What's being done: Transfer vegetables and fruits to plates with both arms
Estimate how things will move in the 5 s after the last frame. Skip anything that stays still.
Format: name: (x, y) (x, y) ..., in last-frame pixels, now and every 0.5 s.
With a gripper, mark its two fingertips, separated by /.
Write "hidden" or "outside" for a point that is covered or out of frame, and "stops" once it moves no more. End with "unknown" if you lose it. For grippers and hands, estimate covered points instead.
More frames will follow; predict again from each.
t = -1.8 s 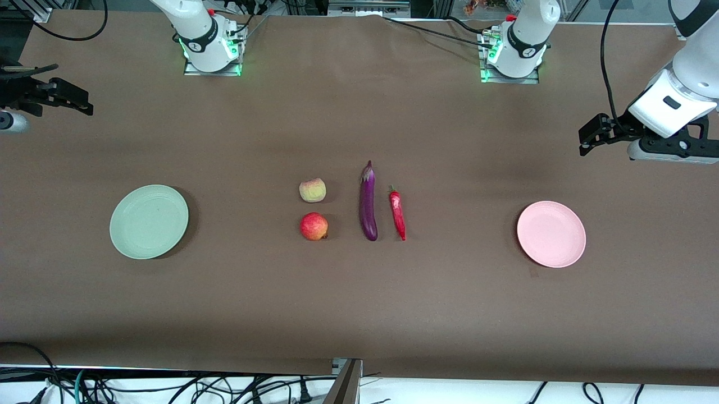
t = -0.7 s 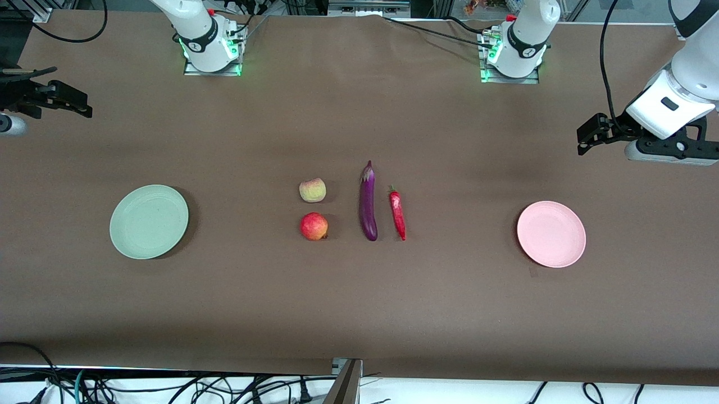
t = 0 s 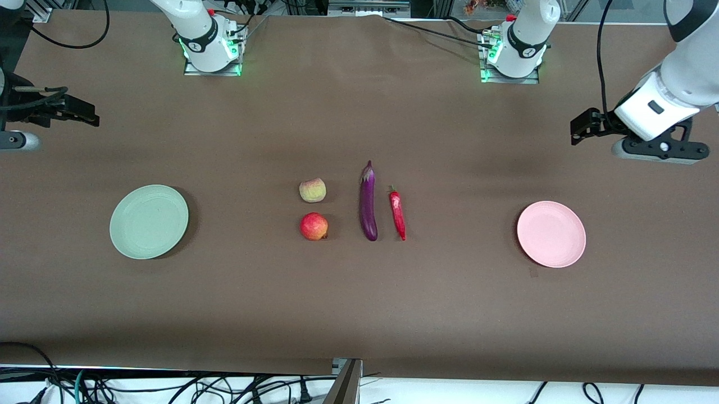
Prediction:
pale yellow peach: (312, 190) (312, 190) (312, 190) (312, 190) (312, 190) (312, 190) hidden (313, 190) (266, 194) (202, 200) (152, 213)
red chili pepper: (398, 213) (398, 213) (398, 213) (398, 213) (398, 213) (398, 213) (406, 217) (478, 222) (523, 225) (549, 225) (548, 223)
robot's left gripper: (574, 141)/(618, 145) (522, 116)/(558, 123) (433, 161)/(462, 175) (395, 196)/(421, 212) (388, 200)/(412, 217) (394, 207)/(406, 215) (403, 214)/(410, 219) (479, 213)/(484, 221) (548, 221)/(550, 229) (556, 216)/(559, 234) (510, 195)/(523, 226)
robot's right gripper: (50, 123)/(95, 122) (79, 143)/(121, 141) (178, 178)/(214, 179) (249, 188)/(282, 192) (285, 190)/(315, 196) (296, 193)/(326, 198) (300, 190)/(330, 194) (303, 190)/(326, 192) (285, 187)/(309, 187) (181, 205)/(206, 202) (138, 217)/(163, 214)

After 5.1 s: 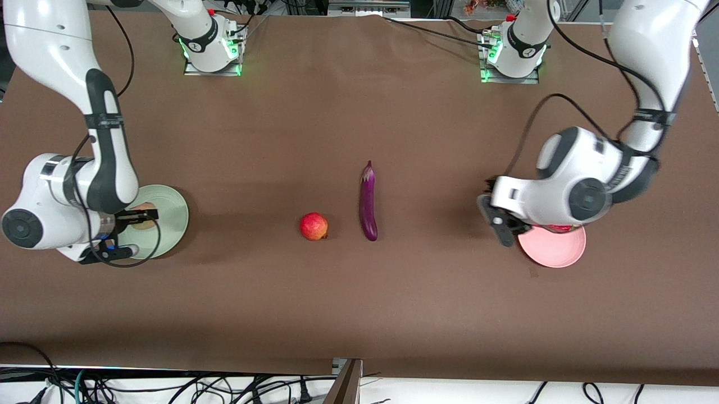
pale yellow peach: (143, 215) (138, 221) (144, 224) (155, 223) (159, 223) stops
red pomegranate: (315, 227) (315, 227) (315, 227) (315, 227) (315, 227) (315, 227) (315, 227) (316, 227) (315, 227) (273, 226) (175, 221)
purple eggplant: (368, 202) (368, 202) (368, 202) (371, 204) (379, 210) (424, 218) (502, 228) (554, 232) (565, 231) (560, 230) (559, 224)
robot's left gripper: (485, 189)/(501, 218) (386, 182)/(413, 198) (364, 195)/(391, 205) (360, 196)/(385, 204) (367, 204)/(379, 208) (420, 209)/(431, 215) (506, 222)/(513, 233) (563, 226)/(566, 239) (566, 223)/(568, 234) (567, 219)/(570, 244) (566, 202)/(575, 234)
robot's right gripper: (129, 219)/(153, 215) (124, 224)/(149, 221) (121, 229)/(151, 225) (148, 233)/(182, 228) (222, 226)/(253, 228) (276, 228)/(305, 237) (290, 232)/(318, 242) (301, 225)/(329, 234) (303, 222)/(329, 231) (269, 223)/(294, 229) (151, 221)/(181, 219)

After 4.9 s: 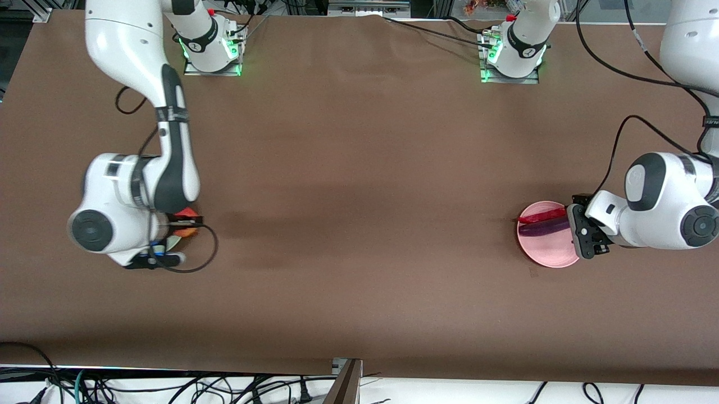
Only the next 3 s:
red pomegranate: (185, 222) (129, 215) stops
robot's left gripper: (569, 207)/(575, 238) (547, 183)/(566, 212) (562, 177)/(601, 191) (591, 174)/(640, 180) (616, 141)/(666, 141) (595, 140)/(642, 141) (580, 140)/(627, 142)
robot's right gripper: (167, 223)/(196, 221) (108, 217)/(135, 212) (106, 219)/(132, 214) (109, 223)/(138, 218) (104, 225)/(134, 218) (96, 216)/(133, 212) (89, 138)/(132, 136)

